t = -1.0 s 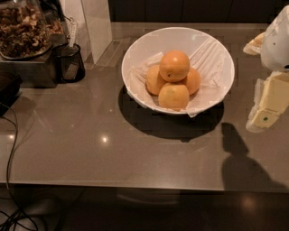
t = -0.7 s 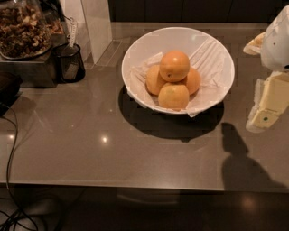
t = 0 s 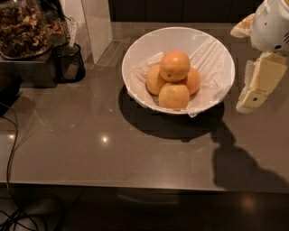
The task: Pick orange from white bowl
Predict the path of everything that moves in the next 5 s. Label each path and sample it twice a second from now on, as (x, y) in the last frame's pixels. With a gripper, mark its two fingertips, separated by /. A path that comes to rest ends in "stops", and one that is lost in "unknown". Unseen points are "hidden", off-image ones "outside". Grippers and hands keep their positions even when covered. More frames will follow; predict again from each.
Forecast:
robot gripper with cream fingers: (242, 109)/(232, 33) (231, 87)/(222, 15) (224, 83)/(215, 14) (208, 75)/(197, 15) (199, 74)/(188, 19) (193, 76)/(183, 25) (187, 81)/(178, 36) (181, 85)/(174, 46) (176, 85)/(172, 51) (175, 85)/(171, 52) (175, 85)/(171, 53)

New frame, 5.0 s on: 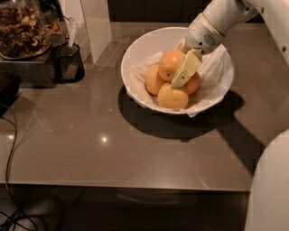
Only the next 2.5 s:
orange: (173, 65) (176, 63) (188, 57) (207, 63) (224, 70) (235, 76)
robot gripper with cream fingers: (175, 85)/(171, 53) (177, 82)/(173, 50) (186, 79)/(184, 44) (203, 87)/(204, 47) (215, 97)/(220, 53) (222, 105)/(230, 57)

